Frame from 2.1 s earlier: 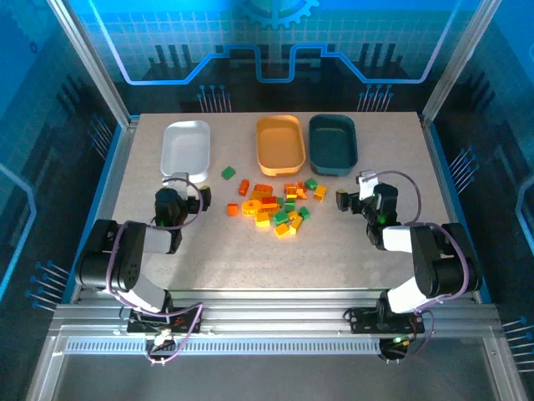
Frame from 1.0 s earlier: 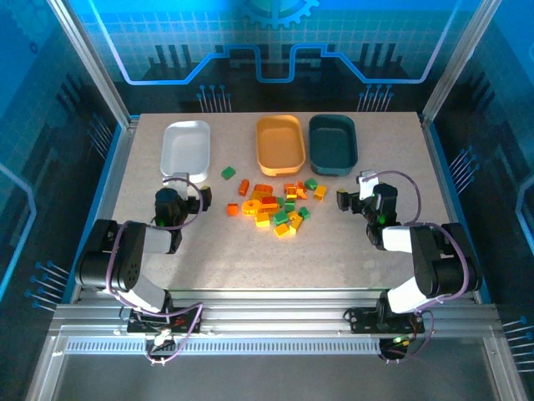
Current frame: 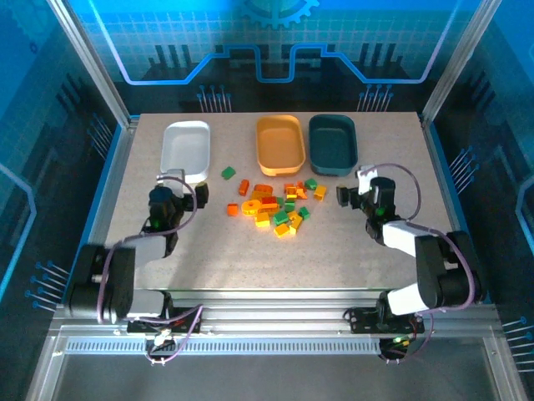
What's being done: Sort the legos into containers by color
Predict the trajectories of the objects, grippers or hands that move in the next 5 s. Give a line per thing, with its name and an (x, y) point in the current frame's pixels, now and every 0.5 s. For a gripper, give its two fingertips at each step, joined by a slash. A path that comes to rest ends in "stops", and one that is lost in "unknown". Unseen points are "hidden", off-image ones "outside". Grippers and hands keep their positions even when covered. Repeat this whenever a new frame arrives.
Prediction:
white container: (185, 151) (185, 151) (185, 151) (187, 149) (195, 140) (203, 130) (212, 127) (224, 139) (231, 146) stops
robot's left gripper: (173, 183)/(201, 183) (142, 171)/(163, 154) (169, 155)/(181, 142) (202, 152)/(218, 148) (208, 155)/(212, 155) (211, 144)/(212, 144) (238, 127)/(239, 127) (246, 145)/(247, 145) (246, 153)/(261, 149) (223, 126)/(247, 118) (220, 189)/(239, 174)
robot's right gripper: (343, 186)/(371, 181) (352, 149)/(380, 154) (326, 197)/(347, 201) (326, 202)/(346, 205) (326, 203)/(346, 206) (329, 201)/(347, 204) (330, 201)/(347, 204) (330, 200)/(348, 204) (331, 200)/(349, 203) (343, 159)/(367, 164) (352, 155)/(373, 156)

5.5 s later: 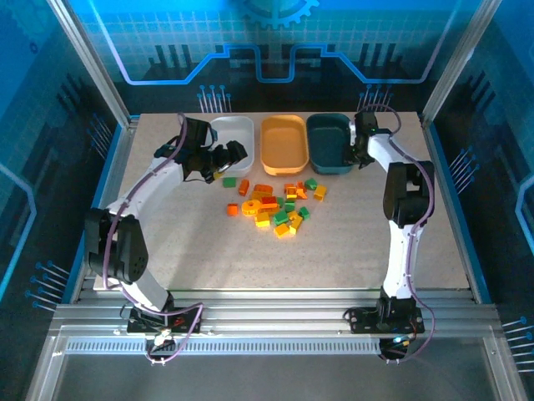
yellow stepped lego brick: (295, 225) (295, 225) (295, 225) (295, 225) hidden hidden hidden (316, 150) stops
robot's left gripper: (224, 171)/(244, 157) (221, 166)/(241, 152) (239, 176)/(257, 161) (249, 187)/(266, 171) (248, 187)/(265, 170) (248, 187)/(265, 170) (255, 188)/(271, 172) (275, 200)/(291, 184) (274, 199)/(290, 183) (272, 196)/(287, 180) (269, 194)/(284, 178)
robot's right gripper: (346, 160)/(354, 160) (336, 160)/(353, 161) (326, 170)/(345, 173) (295, 223)/(314, 222) (291, 223)/(303, 223) (297, 225)/(305, 225) (310, 185)/(318, 185) (321, 145)/(334, 148) (315, 173)/(329, 174) (299, 212)/(314, 209) (304, 211)/(309, 210)

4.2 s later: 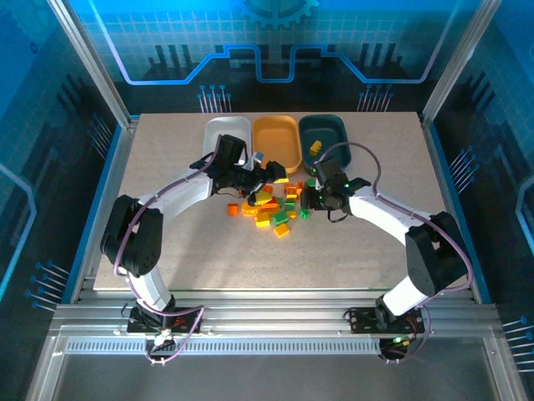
green lego brick: (304, 213) hidden hidden (282, 157) (284, 156) (285, 155) (285, 155) hidden hidden hidden (285, 155)
orange stepped lego brick: (301, 190) (301, 190) (301, 190) (301, 190) (301, 190) (301, 190) (301, 190) hidden hidden hidden (221, 155)
robot's left gripper: (272, 197)/(288, 181) (271, 196)/(287, 180) (262, 188)/(276, 170) (238, 181)/(251, 161) (238, 181)/(251, 161) (241, 184)/(254, 164) (241, 184)/(254, 164) (224, 176)/(234, 154) (214, 170)/(220, 146) (215, 169)/(220, 145) (239, 179)/(248, 156)
robot's right gripper: (305, 200)/(320, 199) (302, 215)/(311, 214) (301, 195)/(307, 194) (277, 153)/(285, 152) (288, 167)/(302, 166) (294, 186)/(306, 186) (299, 185)/(305, 185) (260, 164)/(265, 163) (230, 151)/(235, 150) (232, 159)/(249, 156) (276, 224)/(295, 217)

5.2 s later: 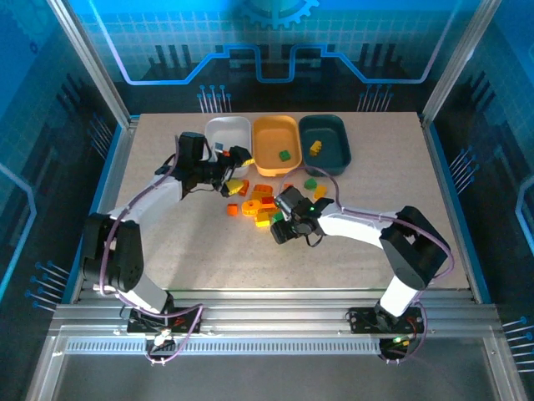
robot's left gripper: (243, 183)/(253, 161) (222, 221)/(234, 201) (217, 244)/(226, 224) (228, 255)/(242, 237) (230, 245)/(245, 227) (232, 250)/(247, 231) (232, 248)/(247, 228) (227, 230)/(243, 214) (216, 212)/(236, 197) (205, 215)/(228, 200) (209, 217)/(231, 202)
robot's right gripper: (279, 233)/(298, 224) (279, 231)/(289, 225) (291, 220)/(301, 216) (323, 140)/(333, 141) (303, 162)/(324, 161) (272, 213)/(288, 202) (275, 216)/(284, 210) (279, 214)/(287, 209) (291, 156)/(300, 155) (283, 152)/(293, 152) (312, 141)/(330, 143)

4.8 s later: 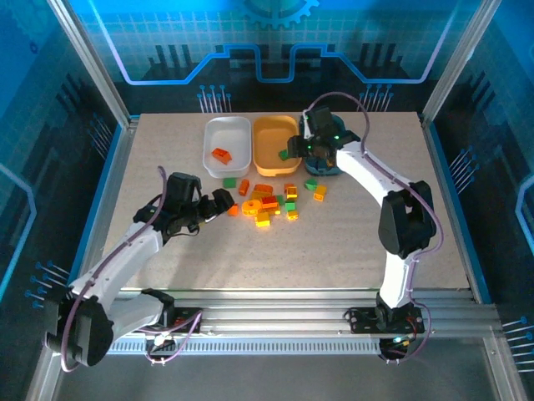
small orange lego brick: (232, 210) (232, 210) (232, 210) (232, 210) (232, 210) (232, 210) (232, 210) (232, 210) (232, 210) (232, 210) (232, 191)
robot's left gripper: (207, 216)/(230, 202) (210, 217)/(233, 203) (215, 216)/(237, 201) (217, 214)/(239, 199) (217, 212)/(239, 198) (216, 213)/(239, 199) (212, 218)/(234, 204) (217, 222)/(239, 209) (223, 211)/(240, 205) (227, 210)/(235, 208) (209, 144)/(217, 140)
robot's right gripper: (293, 148)/(309, 148) (320, 138)/(336, 142) (326, 144)/(340, 149) (330, 141)/(337, 144) (332, 145)/(338, 148) (284, 138)/(294, 139) (314, 147)/(330, 151) (284, 147)/(296, 151) (303, 152)/(317, 157) (315, 173)/(330, 177) (321, 197)/(338, 200)

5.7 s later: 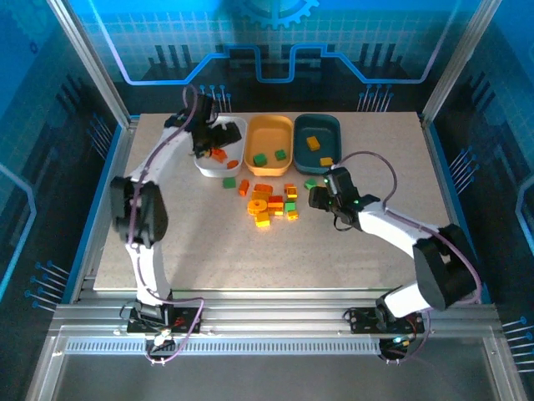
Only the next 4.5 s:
green lego brick: (311, 184) (311, 184) (311, 184) (311, 184) hidden hidden hidden hidden hidden (279, 163)
robot's left gripper: (210, 149)/(235, 138) (208, 223)/(229, 208) (208, 229)/(227, 214) (230, 247)/(252, 236) (231, 251)/(253, 241) (228, 254)/(249, 244) (224, 255)/(246, 244) (219, 253)/(242, 243) (218, 256)/(242, 245) (241, 237)/(264, 229)
robot's right gripper: (315, 195)/(336, 197) (314, 195)/(329, 197) (325, 192)/(333, 193) (316, 138)/(337, 142) (304, 186)/(328, 186) (301, 181)/(320, 183) (309, 186)/(319, 187) (278, 161)/(288, 161) (263, 160)/(280, 159) (288, 178)/(308, 177)

